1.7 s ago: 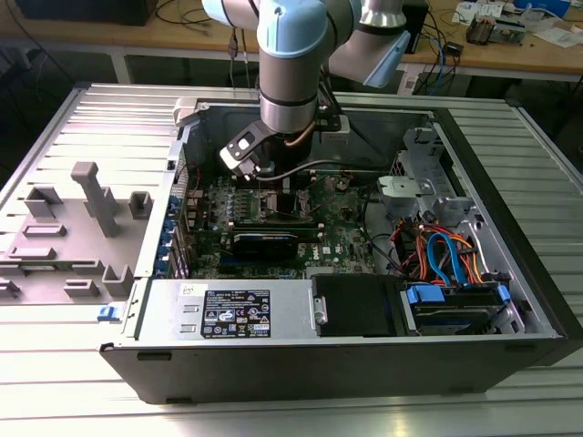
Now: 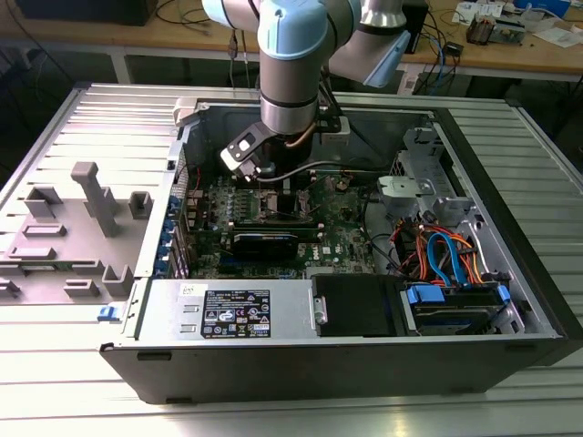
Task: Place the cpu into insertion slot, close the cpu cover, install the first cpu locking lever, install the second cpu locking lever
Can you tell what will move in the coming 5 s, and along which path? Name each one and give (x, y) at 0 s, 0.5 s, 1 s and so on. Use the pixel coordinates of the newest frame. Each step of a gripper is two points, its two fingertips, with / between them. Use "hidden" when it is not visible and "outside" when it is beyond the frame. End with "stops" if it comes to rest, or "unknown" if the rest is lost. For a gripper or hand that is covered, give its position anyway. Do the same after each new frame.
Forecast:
gripper: (284, 217)/(283, 198) (284, 218)/(284, 197) (284, 216)/(284, 194) (284, 212)/(284, 190) (284, 208)/(284, 194) (284, 203)/(284, 199) stops

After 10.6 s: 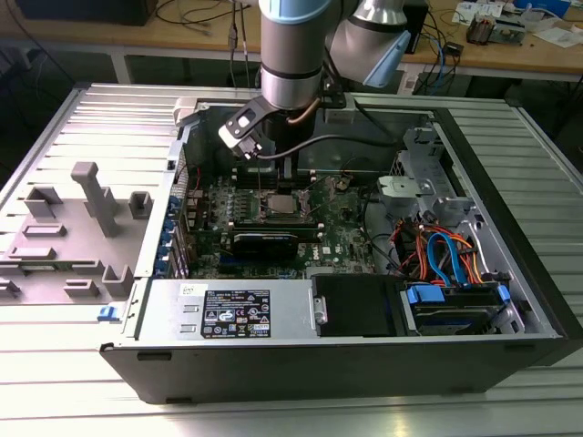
gripper: (284, 193)/(284, 193) (284, 193)/(284, 192) (284, 192)/(284, 192) (284, 191)/(284, 190) (284, 190)/(284, 190) (284, 189)/(284, 189) (284, 187)/(284, 186) (285, 183)/(285, 182) stops

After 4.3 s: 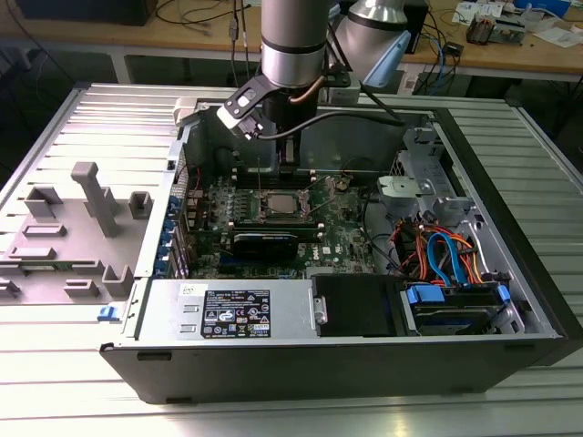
gripper: (285, 180)/(285, 180) (285, 180)/(285, 180) (286, 180)/(286, 180) (287, 180)/(287, 180) (289, 180)/(289, 180) (291, 180)/(291, 180) (292, 180)/(292, 180) (293, 180)/(293, 180) stops

